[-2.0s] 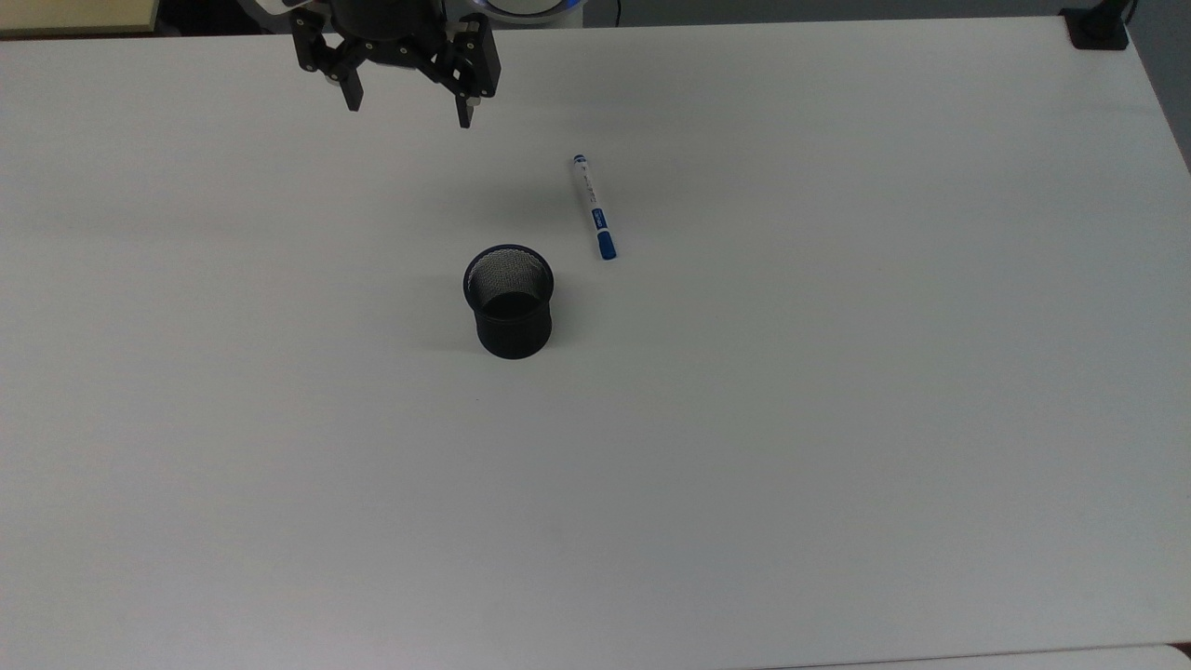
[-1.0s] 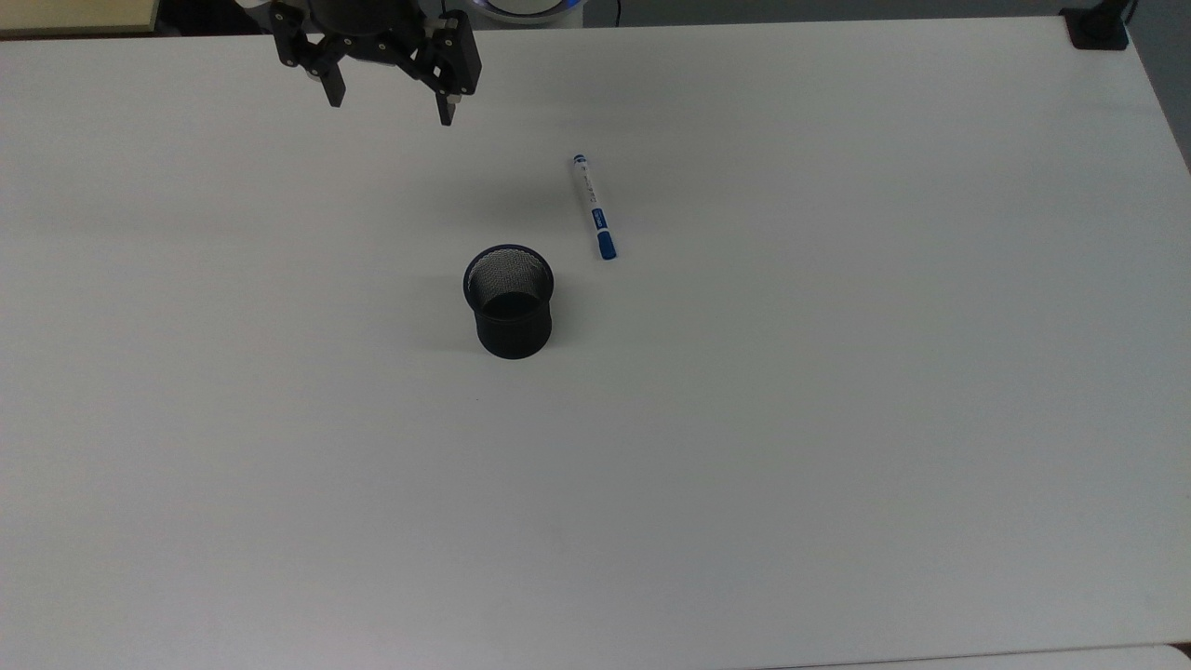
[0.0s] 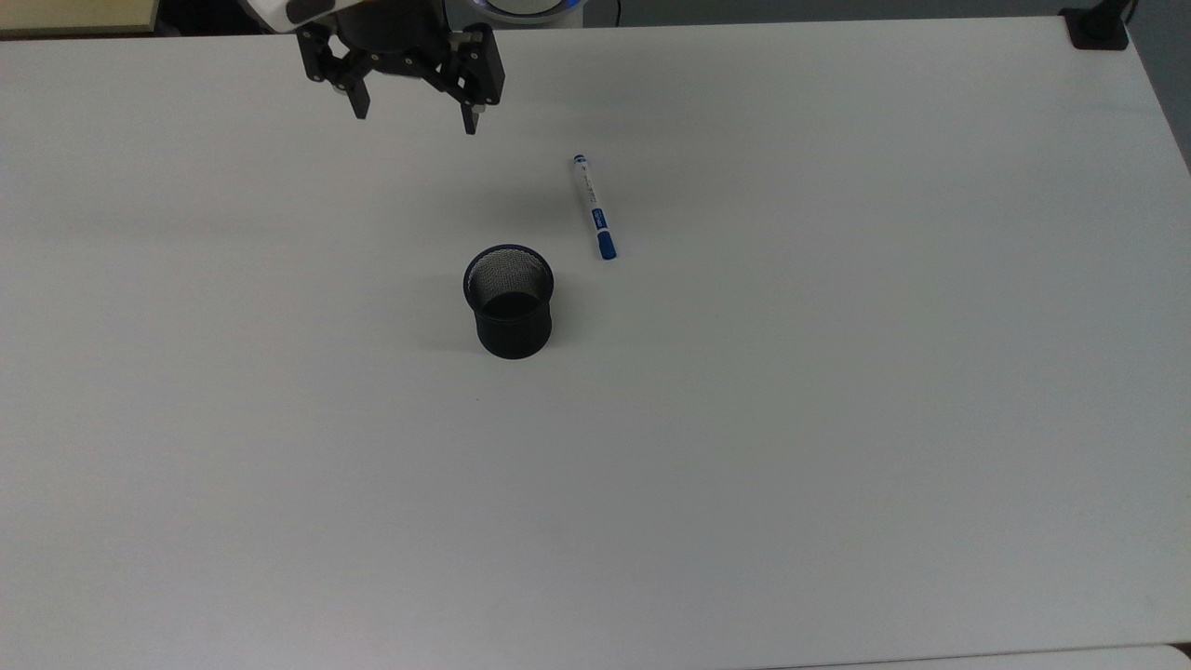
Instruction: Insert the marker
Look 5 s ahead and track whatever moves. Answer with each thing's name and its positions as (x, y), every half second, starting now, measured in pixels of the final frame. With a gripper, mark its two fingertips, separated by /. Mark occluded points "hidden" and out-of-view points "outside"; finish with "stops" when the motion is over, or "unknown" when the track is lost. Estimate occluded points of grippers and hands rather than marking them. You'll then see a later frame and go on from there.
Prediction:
gripper: (370, 111)/(467, 124) (417, 139)/(513, 144) (498, 173)/(585, 165) (521, 213)/(601, 203) (555, 223)/(619, 210) (574, 235)/(629, 225) (581, 240)/(628, 234) (596, 239)/(634, 236) (604, 240)/(626, 238) stops

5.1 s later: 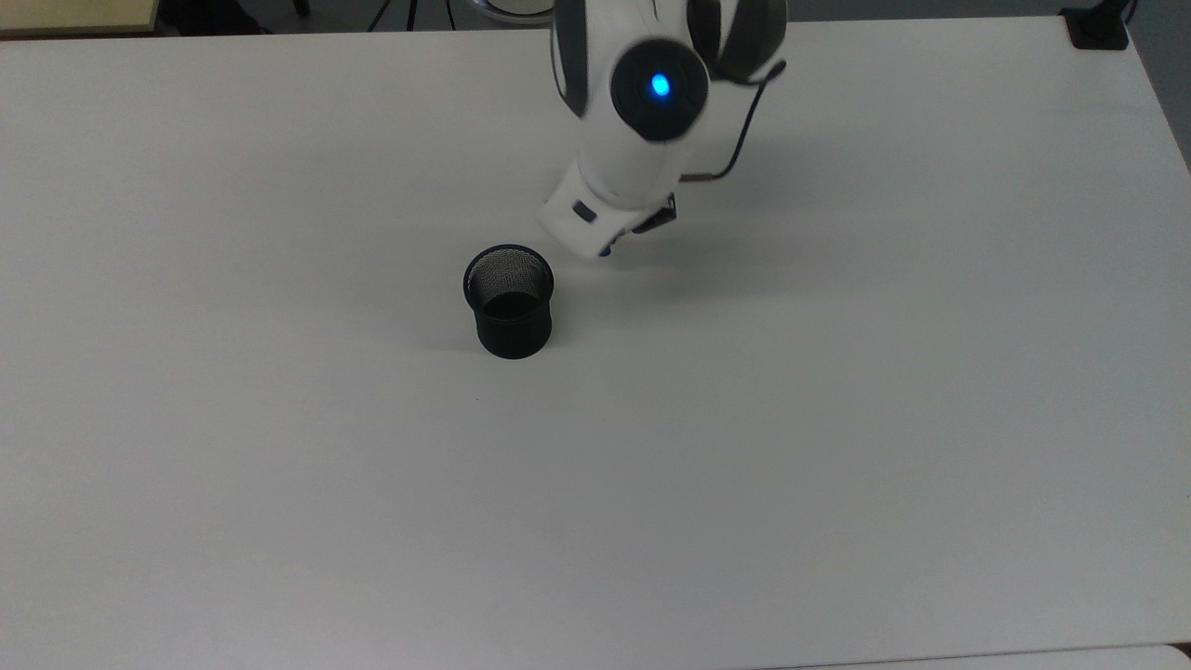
blue and white marker: (595, 203) (516, 163) (432, 179) (394, 197) (385, 200) (374, 220) (406, 266) (504, 293) (517, 303) (506, 303) (504, 302)
gripper: (599, 237)/(614, 236) (512, 181)/(531, 180) (426, 195)/(446, 195) (371, 212)/(392, 214) (361, 207)/(382, 208) (324, 217)/(346, 219) (400, 272)/(421, 274) (485, 299)/(505, 299) (499, 311)/(517, 312) (473, 310)/(497, 311) (436, 287)/(527, 294)

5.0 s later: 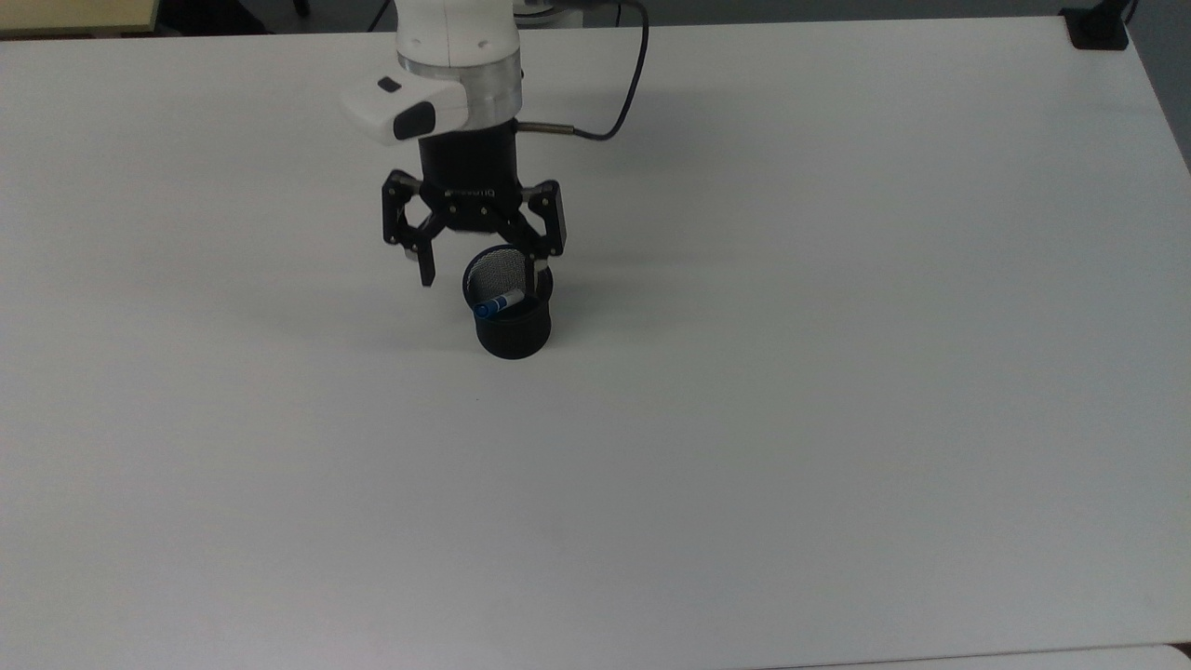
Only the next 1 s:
gripper: (435, 282)/(528, 289) (429, 101)/(527, 108) (407, 72)/(504, 83)

